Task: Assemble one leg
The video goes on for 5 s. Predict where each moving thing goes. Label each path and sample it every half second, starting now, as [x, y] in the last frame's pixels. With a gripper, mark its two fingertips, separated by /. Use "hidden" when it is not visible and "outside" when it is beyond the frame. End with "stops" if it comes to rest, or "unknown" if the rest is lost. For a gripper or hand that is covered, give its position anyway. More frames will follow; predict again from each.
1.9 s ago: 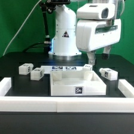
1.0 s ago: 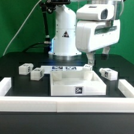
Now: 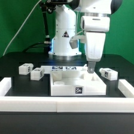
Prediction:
white square tabletop: [77, 83] [77, 83] [77, 83] [77, 83] [77, 84] [77, 84] [77, 84] [83, 85] [96, 89] [99, 90] [101, 91]
gripper: [90, 72]/[90, 67] [86, 74]/[82, 69] [82, 73]/[79, 68] [80, 75]/[77, 70] [80, 80]/[77, 74] [79, 78]/[78, 76] [79, 77]/[78, 77] [84, 78]/[83, 78] [95, 82]/[94, 81] [100, 84]/[100, 83] [101, 85]/[99, 83]

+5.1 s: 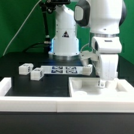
gripper: [101, 86]/[99, 81] [102, 88]/[98, 80] [105, 72]/[102, 67] [106, 66]/[106, 62] [106, 67]/[117, 65] [106, 68]/[122, 66] [105, 68]/[121, 67] [104, 69]/[119, 67] [107, 73]/[122, 71] [105, 76]/[120, 74] [108, 76]/[117, 75]

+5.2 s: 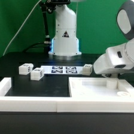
white table leg with tags: [109, 74] [109, 71] [109, 61] [110, 57] [112, 55] [115, 57] [118, 61] [121, 61] [124, 62] [125, 64] [126, 68]
gripper: [109, 76]/[116, 75] [109, 75]/[116, 75] [108, 58]/[115, 57] [110, 62]/[117, 61] [110, 49]/[118, 49] [112, 53]/[120, 52] [115, 56]/[123, 55] [115, 56]/[123, 55] [122, 54]/[131, 54] [120, 55]/[128, 56] [125, 59]/[133, 59]

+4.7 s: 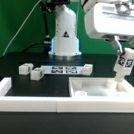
white square tabletop: [102, 91] [102, 91] [102, 91] [100, 91] [97, 90] stops
white table leg with tags: [125, 64] [127, 70] [128, 77] [126, 79] [123, 81] [123, 81] [124, 82] stops
gripper: [124, 55]/[132, 55] [125, 62]/[133, 62] [127, 67]/outside [127, 71]/outside [121, 72]/[129, 72] [120, 72]/[128, 71] [115, 72]/[133, 71] [113, 70]/[132, 69] [112, 70]/[131, 69] [113, 71]/[131, 67] [115, 71]/[133, 66]

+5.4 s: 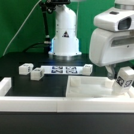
white square tabletop: [97, 90] [97, 90] [97, 90] [97, 90] [100, 90] [101, 91] stops
gripper: [114, 78]/[133, 73] [118, 81]/[130, 78] [120, 81]/[128, 79] [117, 79]/[128, 78] [116, 78]/[128, 78] [119, 79]/[130, 80] [120, 78]/[132, 80] [111, 79]/outside [113, 78]/outside [117, 78]/[132, 76] [119, 78]/[130, 77]

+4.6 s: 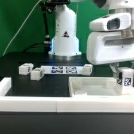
gripper: [117, 78]/[132, 76] [119, 78]/[130, 77] [120, 77]/[131, 79] [122, 76]/[130, 79] [120, 76]/[132, 80] [115, 76]/outside [112, 78]/outside [119, 78]/[130, 78] [118, 78]/[130, 79] [119, 77]/[129, 80] [121, 77]/[126, 80]

